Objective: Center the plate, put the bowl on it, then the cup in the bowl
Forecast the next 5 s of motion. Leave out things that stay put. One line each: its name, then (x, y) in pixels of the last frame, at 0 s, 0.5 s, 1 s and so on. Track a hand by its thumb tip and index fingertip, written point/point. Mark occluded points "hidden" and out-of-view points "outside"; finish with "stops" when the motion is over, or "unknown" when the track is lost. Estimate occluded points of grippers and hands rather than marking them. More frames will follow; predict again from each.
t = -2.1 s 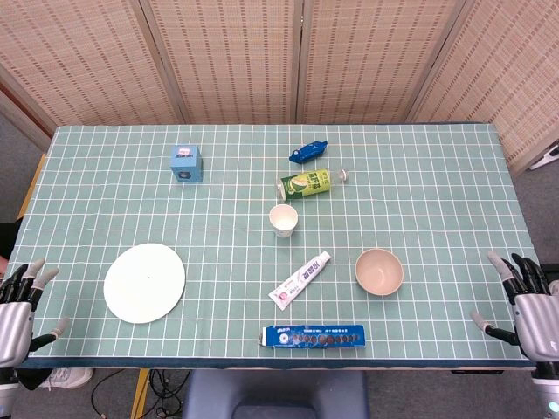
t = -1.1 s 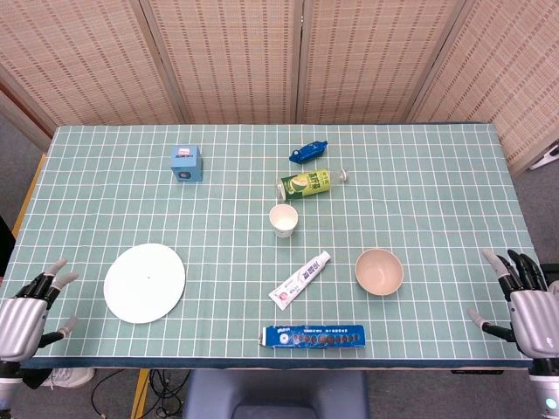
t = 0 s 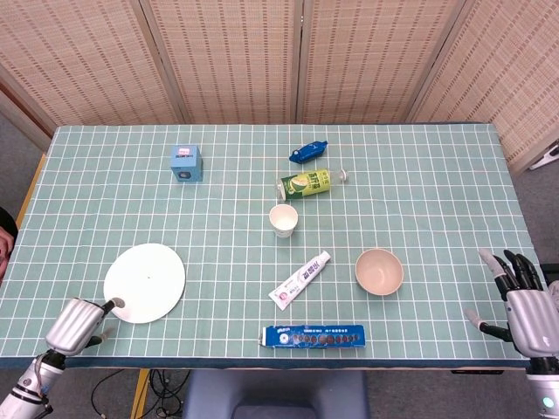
white round plate: (144, 283) (144, 283) (144, 283) (147, 279) (149, 274) (152, 266) (173, 261) (222, 267) (235, 268) (226, 268) (222, 269)
left robot hand: (114, 329)/(123, 305) (121, 326)/(130, 303) (124, 322)/(133, 299) (130, 319)/(137, 298) (135, 314)/(137, 297) (136, 307)/(136, 295) (152, 301)/(153, 292) (192, 299)/(196, 292) (208, 298)/(211, 291) (199, 300)/(213, 274) (177, 302)/(194, 257)
right robot hand: (466, 311)/(480, 250) (469, 312)/(483, 251) (473, 313)/(488, 251) (477, 313)/(493, 253) (478, 313)/(494, 253) (478, 312)/(495, 252) (480, 312)/(497, 252) (480, 312)/(497, 252) (481, 313)/(500, 255) (480, 312)/(498, 252) (473, 311)/(487, 251)

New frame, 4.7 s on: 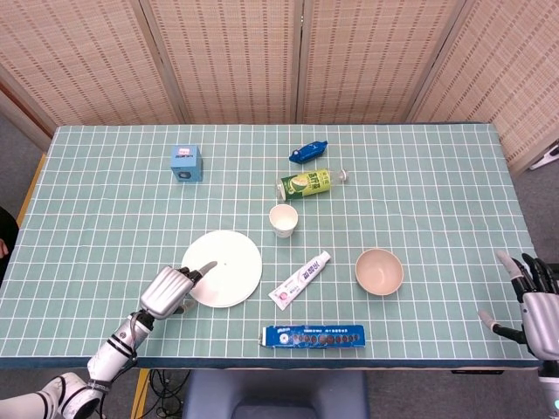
beige bowl: (379, 271) (379, 271) (379, 271) (379, 271) (378, 270) (377, 268) (371, 264) (316, 266) (255, 264) (229, 266) (220, 266)
left robot hand: (195, 302)/(216, 263) (165, 302)/(180, 253) (107, 299)/(110, 241) (73, 296)/(63, 241) (72, 298)/(61, 242) (71, 299)/(60, 244) (70, 299)/(59, 243) (69, 298)/(59, 242) (71, 298)/(61, 241) (64, 301)/(54, 244) (61, 303)/(50, 245)
right robot hand: (480, 312)/(497, 251) (469, 310)/(480, 250) (446, 302)/(441, 248) (425, 299)/(413, 269) (405, 295)/(396, 274) (388, 291)/(382, 279) (379, 290)/(375, 283) (335, 292)/(328, 285) (274, 287)/(265, 280) (247, 287)/(237, 280) (237, 285)/(221, 274)

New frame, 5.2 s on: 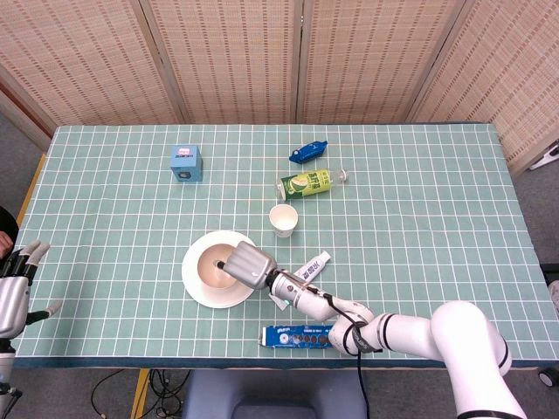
white paper cup: (283, 220) (283, 220) (283, 220) (283, 220) (283, 220) (278, 221) (247, 239) (223, 260) (218, 264) stops
left robot hand: (60, 303)/(49, 245) (59, 302)/(48, 244) (64, 303)/(52, 246) (59, 305)/(48, 248) (59, 306)/(47, 249) (58, 306)/(46, 249) (56, 306)/(45, 249) (53, 307)/(40, 250) (52, 308)/(38, 251) (54, 308)/(42, 250) (59, 305)/(47, 247)
right robot hand: (238, 285)/(218, 271) (263, 264)/(224, 231) (288, 238)/(259, 197) (289, 236)/(266, 202) (288, 237)/(268, 210) (283, 237)/(265, 212) (254, 253)/(231, 228) (232, 274)/(205, 252) (226, 278)/(197, 258) (244, 263)/(205, 229) (335, 237)/(307, 194)

